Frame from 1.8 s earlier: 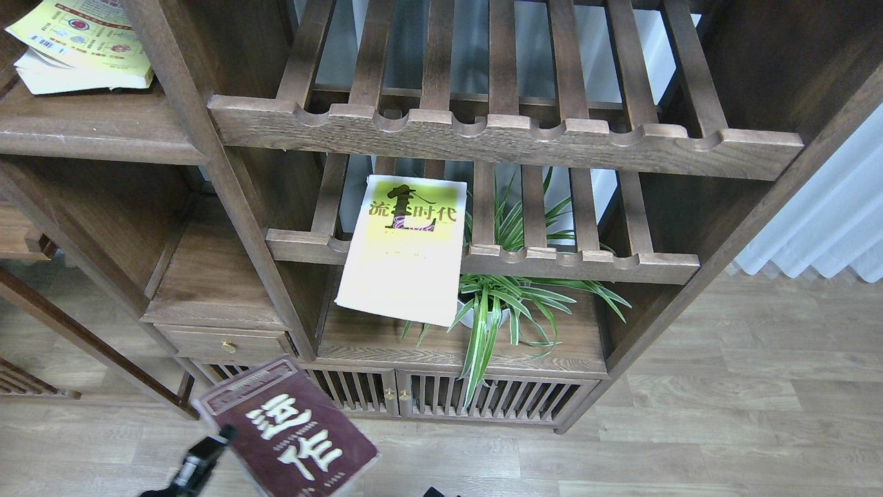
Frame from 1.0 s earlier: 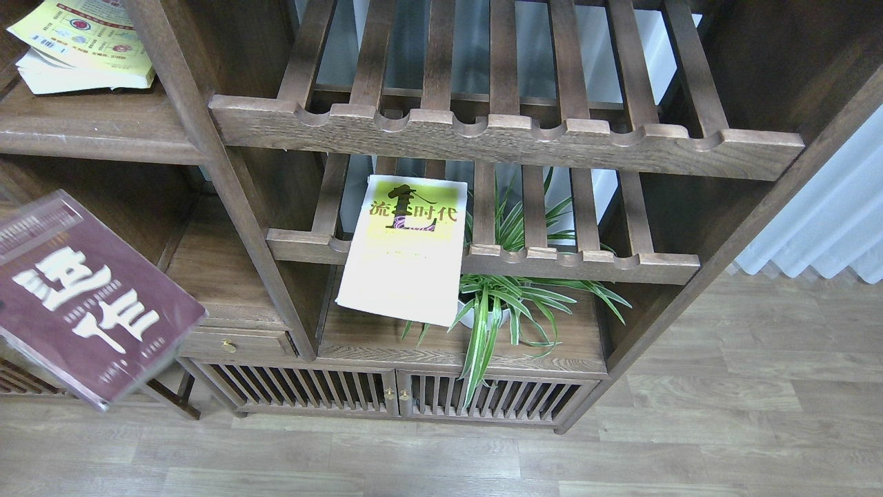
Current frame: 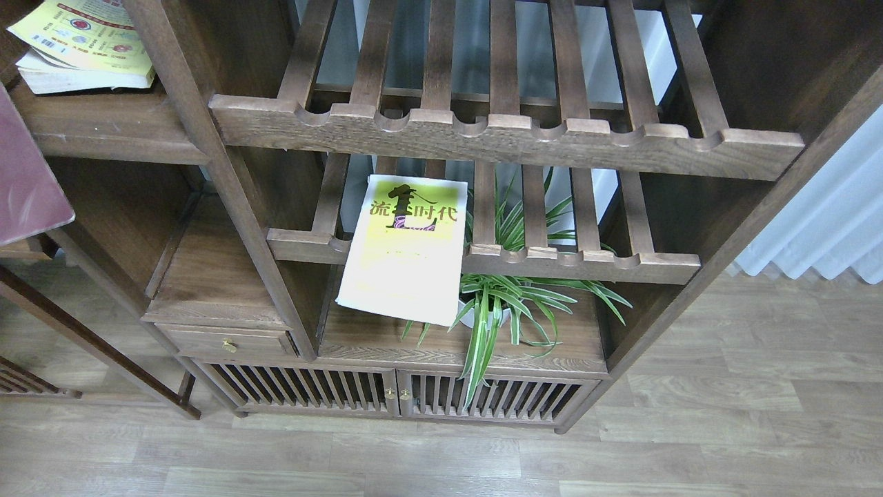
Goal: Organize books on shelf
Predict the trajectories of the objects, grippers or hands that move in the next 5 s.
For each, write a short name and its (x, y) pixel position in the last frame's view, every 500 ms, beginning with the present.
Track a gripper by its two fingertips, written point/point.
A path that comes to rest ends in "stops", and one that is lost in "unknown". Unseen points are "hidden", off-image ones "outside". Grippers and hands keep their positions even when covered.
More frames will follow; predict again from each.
maroon book with white characters: (11, 168) (25, 97) (30, 39) (23, 11) (42, 4) hidden hidden (59, 6) (45, 12) (30, 14) hidden

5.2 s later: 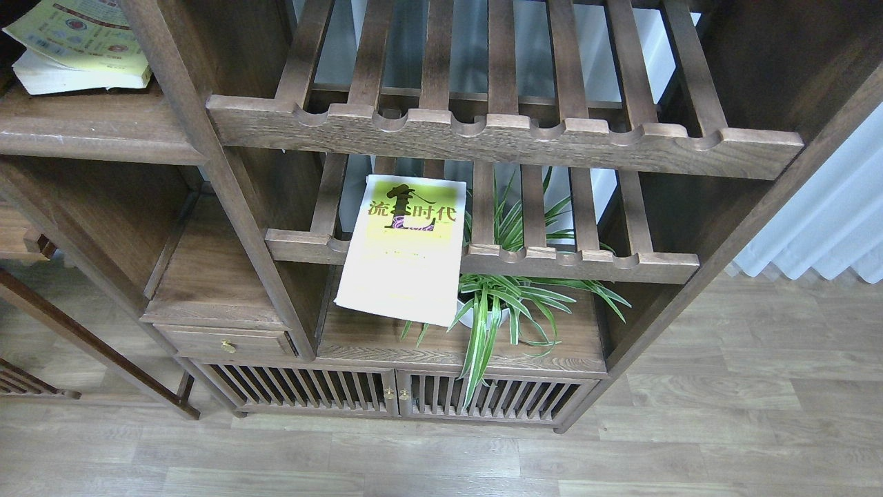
maroon book with white characters: hidden hidden hidden (93, 9) (108, 21) (111, 28) stops
left gripper: outside outside outside outside outside outside outside outside (52, 205)/(48, 233) (109, 305)/(100, 337) (147, 331)/(137, 363)
right gripper: outside outside outside outside outside outside outside outside outside (432, 443)/(441, 478) (433, 399)/(439, 431)

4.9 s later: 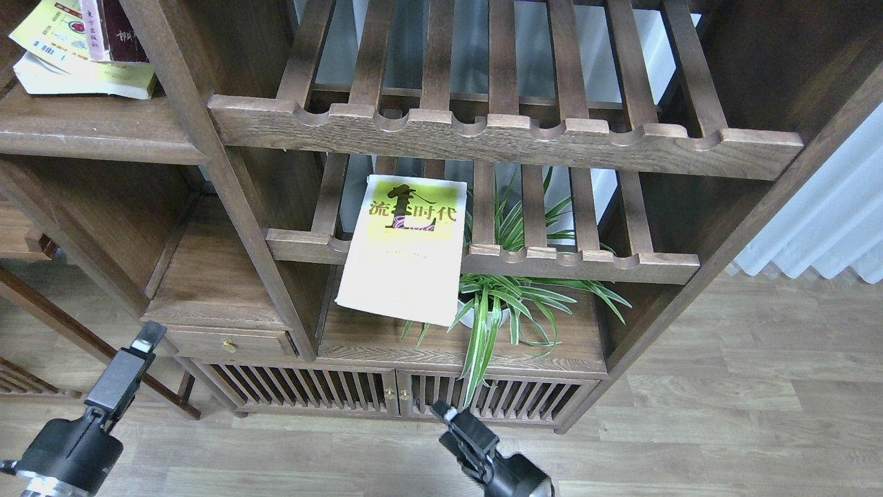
yellow-green book with white border: (404, 250) (404, 250) (404, 250) (404, 250) (404, 250) (399, 251) (373, 323) (374, 411) (343, 441) (323, 453) (328, 467)
left gripper: (155, 326)/(145, 358) (116, 349)/(108, 384) (107, 355)/(102, 392) (102, 363)/(100, 400) (94, 362)/(93, 400) (84, 363)/(85, 402) (125, 373)/(134, 413) (187, 408)/(195, 451) (221, 422)/(231, 463) (248, 417)/(257, 451) (279, 421)/(281, 447)
right gripper: (437, 406)/(444, 438) (415, 371)/(418, 403) (417, 334)/(421, 366) (426, 290)/(430, 324) (430, 290)/(434, 314) (428, 291)/(435, 310) (406, 377)/(416, 396) (407, 428)/(416, 446) (377, 461)/(384, 477) (355, 481)/(361, 495) (355, 482)/(360, 496)

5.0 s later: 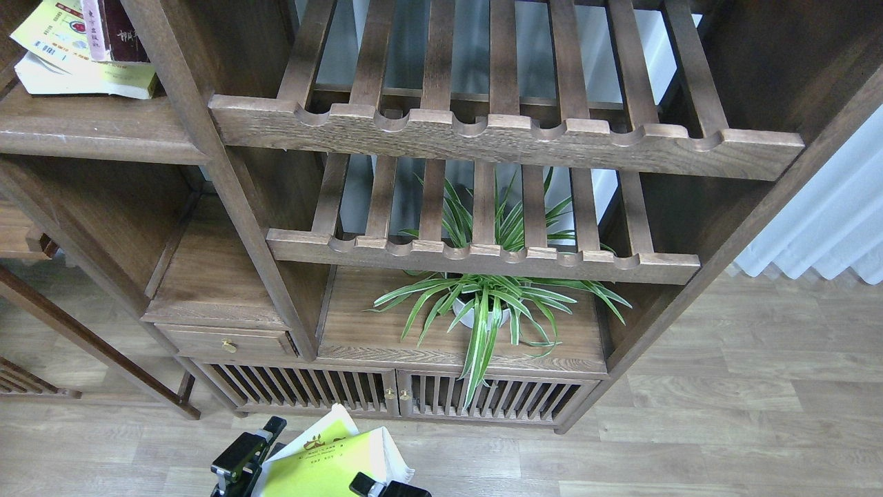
yellow-green book with white border: (328, 467) (333, 414) (333, 440) (323, 444) (332, 430) (334, 433) (304, 430) (222, 389) (110, 335) (19, 240) (7, 179)
left gripper: (279, 421)/(281, 447) (262, 464)/(273, 490) (247, 451)/(254, 489) (273, 418)/(277, 445) (292, 418)/(293, 437) (295, 425)/(294, 441) (263, 427)/(264, 442) (177, 382)/(178, 399) (109, 359)/(110, 377) outside outside
right gripper: (355, 482)/(360, 496) (357, 447)/(364, 463) (361, 456)/(368, 471) (349, 476)/(355, 491) (345, 483)/(352, 495) (366, 473)/(371, 494) (380, 460)/(386, 482) (413, 436)/(424, 466) (423, 449)/(436, 481) (428, 452)/(442, 485) (434, 454)/(449, 487)

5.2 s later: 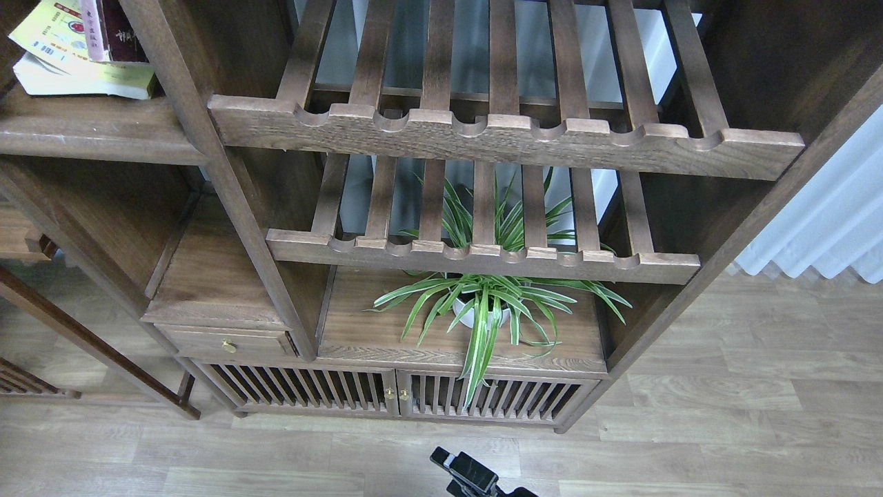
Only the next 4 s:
yellow-green book with white border: hidden hidden (11, 6) hidden hidden (60, 32) stops
left gripper: outside outside outside outside outside outside outside (17, 135)/(6, 184) (67, 221)/(59, 262)
right gripper: (435, 454)/(450, 487) (434, 456)/(449, 489) (434, 461)/(449, 492) (436, 469)/(451, 496) (437, 469)/(452, 496) (435, 465)/(450, 493) (430, 453)/(444, 486) (417, 430)/(428, 462) (412, 410)/(421, 441)

